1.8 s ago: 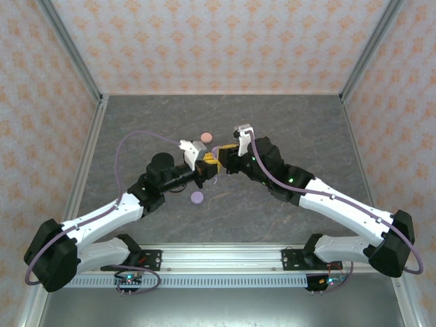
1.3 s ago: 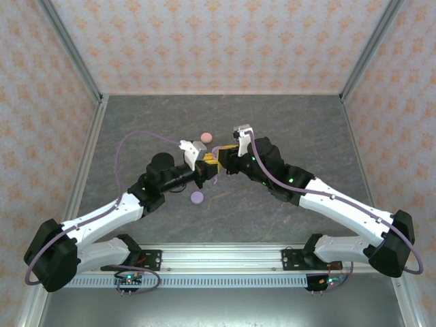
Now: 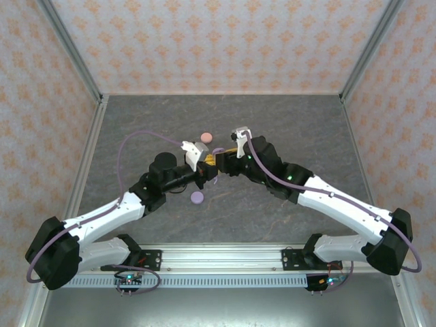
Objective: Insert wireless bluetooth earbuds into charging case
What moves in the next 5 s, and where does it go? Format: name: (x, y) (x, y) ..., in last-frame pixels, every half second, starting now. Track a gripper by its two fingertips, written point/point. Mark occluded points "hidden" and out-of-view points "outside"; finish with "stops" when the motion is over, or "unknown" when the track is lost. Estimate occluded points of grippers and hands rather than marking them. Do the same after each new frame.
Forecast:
purple round charging case: (219, 155) (219, 154) (219, 154) (219, 154) (219, 154) (220, 156) (221, 159) (223, 163) (219, 154) (216, 146) (216, 131)
robot's left gripper: (220, 159)/(222, 162) (221, 158)/(223, 161) (221, 158)/(223, 160) (221, 158)/(223, 160) (221, 158)/(223, 161) (221, 158)/(223, 161) (224, 161)/(226, 164) (226, 162)/(228, 165) (227, 160)/(229, 163) (223, 156)/(225, 159) (217, 132)/(219, 133)
robot's right gripper: (215, 158)/(224, 153) (221, 150)/(235, 144) (216, 161)/(227, 155) (216, 163)/(224, 159) (213, 164)/(220, 159) (216, 163)/(225, 157) (223, 159)/(233, 152) (219, 159)/(225, 153) (222, 157)/(227, 149) (233, 147)/(250, 139) (247, 147)/(269, 145)

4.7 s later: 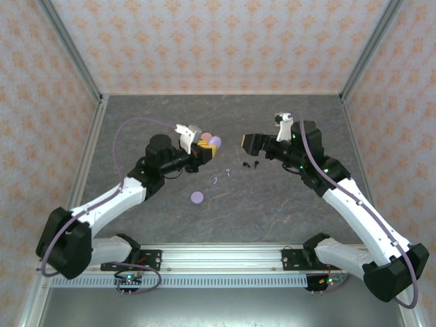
purple round charging case: (197, 198) (197, 198) (197, 198) (197, 198) (197, 198) (197, 198) hidden hidden hidden (214, 171) (217, 171)
robot's left gripper: (214, 144)/(216, 146) (222, 133)/(224, 134) (224, 139)/(226, 139) (219, 142)/(225, 142) (201, 130)/(211, 132) (160, 157)/(175, 153) (151, 174)/(166, 167) (151, 180)/(167, 172) (158, 180)/(172, 173) (189, 159)/(197, 160) (212, 165)/(216, 169)
robot's right gripper: (243, 142)/(263, 137) (249, 147)/(271, 146) (250, 152)/(272, 150) (252, 156)/(274, 155) (239, 174)/(259, 167) (198, 202)/(212, 186) (192, 208)/(202, 190) (193, 207)/(200, 194) (203, 196)/(208, 188) (212, 177)/(216, 166) (214, 175)/(217, 164)

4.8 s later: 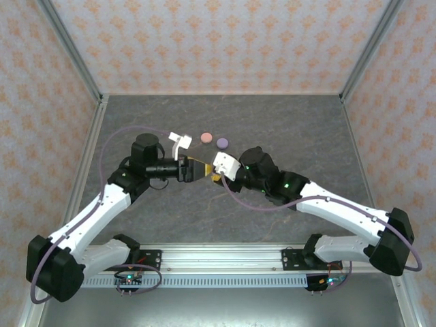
purple round charging case: (217, 171) (217, 172) (219, 173) (217, 171) (217, 169) (218, 168) (216, 175) (215, 178) (213, 179) (208, 181) (203, 183)
robot's left gripper: (206, 164)/(212, 169) (217, 170)/(220, 172) (217, 171)/(218, 172) (214, 172)/(216, 174) (216, 171)/(217, 174) (216, 172)/(218, 175) (215, 179)/(216, 182) (213, 182)/(214, 185) (212, 182)/(213, 186) (206, 186)/(207, 189) (200, 187)/(202, 190)
robot's right gripper: (214, 176)/(217, 164) (215, 176)/(218, 164) (216, 182)/(222, 159) (230, 184)/(241, 162) (225, 180)/(235, 163) (223, 172)/(233, 156) (227, 164)/(239, 150) (223, 178)/(232, 164) (219, 179)/(228, 166) (228, 160)/(236, 155) (222, 165)/(232, 162)

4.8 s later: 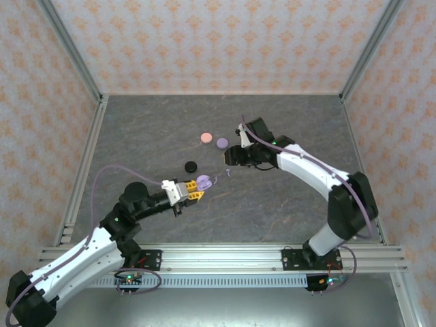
purple round charging case: (204, 183) (202, 183) (202, 183) (202, 183) (204, 184) (208, 178) (212, 171) stops
robot's left gripper: (201, 187)/(203, 191) (200, 187)/(201, 191) (200, 188)/(201, 191) (200, 188)/(202, 191) (202, 188)/(203, 192) (206, 182)/(207, 185) (213, 174)/(214, 177) stops
robot's right gripper: (226, 161)/(236, 158) (221, 171)/(229, 168) (224, 174)/(229, 171) (224, 174)/(229, 172) (227, 169)/(230, 168) (232, 160)/(235, 160) (219, 166)/(222, 165) (214, 167)/(218, 165) (214, 168)/(217, 167) (211, 171)/(217, 168) (216, 163)/(230, 156)

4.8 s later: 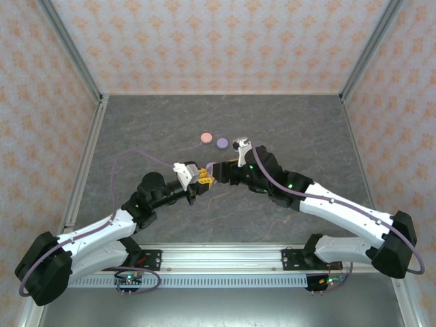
purple round charging case: (213, 170) (212, 169) (211, 169) (211, 168) (211, 168) (211, 169) (204, 170) (200, 171) stops
purple earbud: hidden hidden (214, 168) (214, 168) (213, 168) (214, 169) (207, 170) (203, 170) stops
robot's left gripper: (213, 174)/(214, 177) (210, 172)/(212, 175) (210, 172)/(212, 176) (210, 173)/(212, 176) (210, 173)/(212, 176) (210, 173)/(212, 176) (203, 175)/(205, 178) (199, 177)/(201, 180) stops
robot's right gripper: (212, 169)/(224, 163) (223, 162)/(236, 156) (218, 170)/(228, 165) (216, 172)/(226, 167) (216, 172)/(226, 166) (221, 173)/(232, 166) (226, 165)/(238, 163) (211, 178)/(220, 176) (210, 178)/(216, 176) (213, 179)/(216, 178) (220, 178)/(223, 177)

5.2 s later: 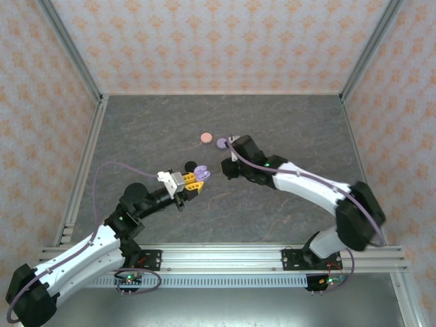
purple round charging case: (202, 173) (204, 173) (206, 172) (208, 172) (208, 171) (207, 171) (208, 172) (208, 172) (209, 172) stops
robot's left gripper: (201, 178)/(203, 181) (206, 178)/(208, 181) (207, 176)/(209, 179) (208, 176)/(209, 179) (208, 175)/(210, 178) (208, 175)/(210, 178) (209, 176)/(210, 179) (208, 176)/(210, 179) (209, 177)/(210, 180) stops
robot's right gripper: (223, 167)/(226, 165) (220, 157)/(223, 154) (205, 172)/(207, 168) (206, 171)/(208, 167) (203, 170)/(206, 166) (205, 171)/(207, 167) (207, 173)/(209, 169) (209, 173)/(211, 169) (209, 174)/(211, 171) (210, 176)/(212, 172) (211, 177)/(212, 174)

